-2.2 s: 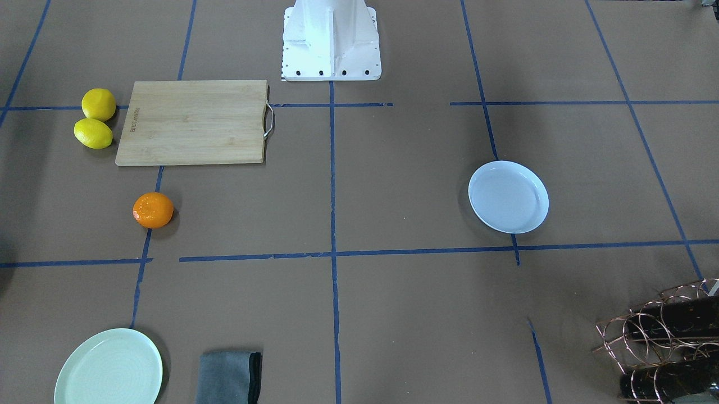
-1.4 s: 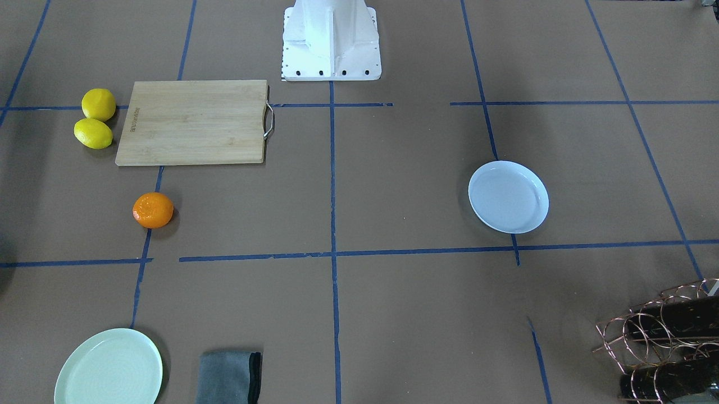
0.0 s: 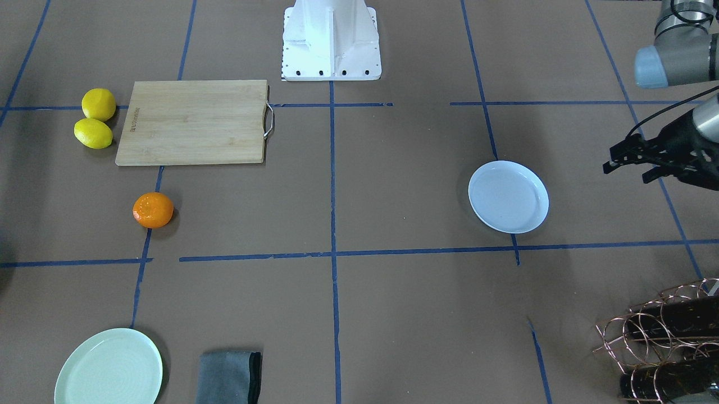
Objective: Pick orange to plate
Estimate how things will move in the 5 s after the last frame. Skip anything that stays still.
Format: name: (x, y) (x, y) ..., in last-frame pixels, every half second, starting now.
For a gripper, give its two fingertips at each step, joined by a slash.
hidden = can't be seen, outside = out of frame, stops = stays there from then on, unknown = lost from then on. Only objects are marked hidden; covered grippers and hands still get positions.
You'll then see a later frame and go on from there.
pale blue plate: (508, 196) (508, 196) (508, 196) (504, 195) (500, 194) (476, 193) (436, 194) (395, 196) (354, 198) (328, 200) (328, 200)
robot's left gripper: (633, 182)/(596, 174) (588, 195)/(552, 190) (572, 201)/(540, 196) (560, 202)/(535, 198) (545, 201)/(537, 199) (516, 195)/(516, 195) (421, 184)/(420, 184) (368, 191)/(366, 191) (366, 194)/(365, 194) (374, 193)/(361, 193) (393, 188)/(366, 185)
robot's right gripper: outside outside outside outside outside outside outside outside outside outside (58, 188)/(12, 201)

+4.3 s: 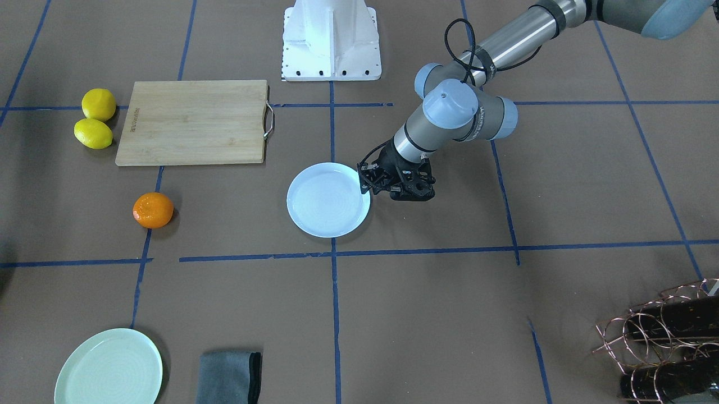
orange: (153, 210) (153, 210) (153, 210) (153, 210) (153, 210) (153, 210) (153, 210) (155, 211) (172, 210) (246, 200) (276, 198)
robot's left gripper: (372, 194)/(362, 194) (388, 190)/(361, 187) (396, 187)/(368, 184) (396, 186)/(368, 183) (396, 184)/(368, 182) (397, 184)/(369, 182) (399, 181)/(371, 179) (400, 180)/(372, 178) (400, 177)/(372, 175) (412, 164)/(385, 160) (415, 163)/(388, 159)
robot's right gripper: outside (9, 176)/outside (130, 200)/(86, 207) (169, 204)/(127, 210) (171, 206)/(129, 211) (172, 208)/(131, 213) (173, 212)/(132, 216) (176, 219)/(141, 222) (212, 213)/(177, 215) (311, 209)/(278, 211) (339, 206)/(306, 207)

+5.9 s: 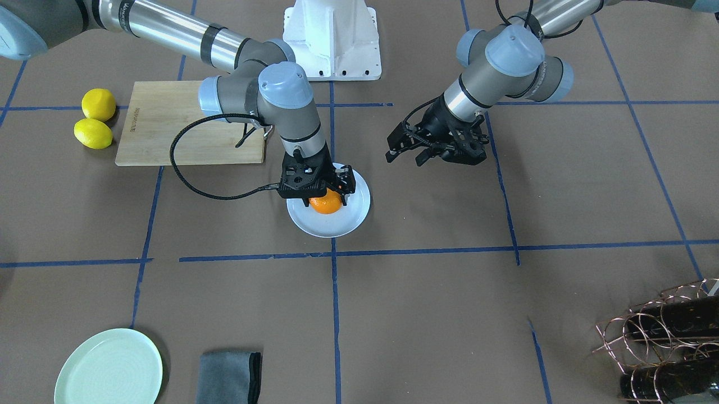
robot's left gripper: (416, 165)/(389, 161) (425, 162)/(397, 158) (484, 157)/(451, 148) (598, 160)/(560, 146) outside/(693, 136) outside outside outside outside outside outside
robot's right gripper: (346, 205)/(309, 206) (343, 201)/(303, 204) (240, 185)/(199, 189) (71, 189)/(24, 199) outside outside outside outside stops

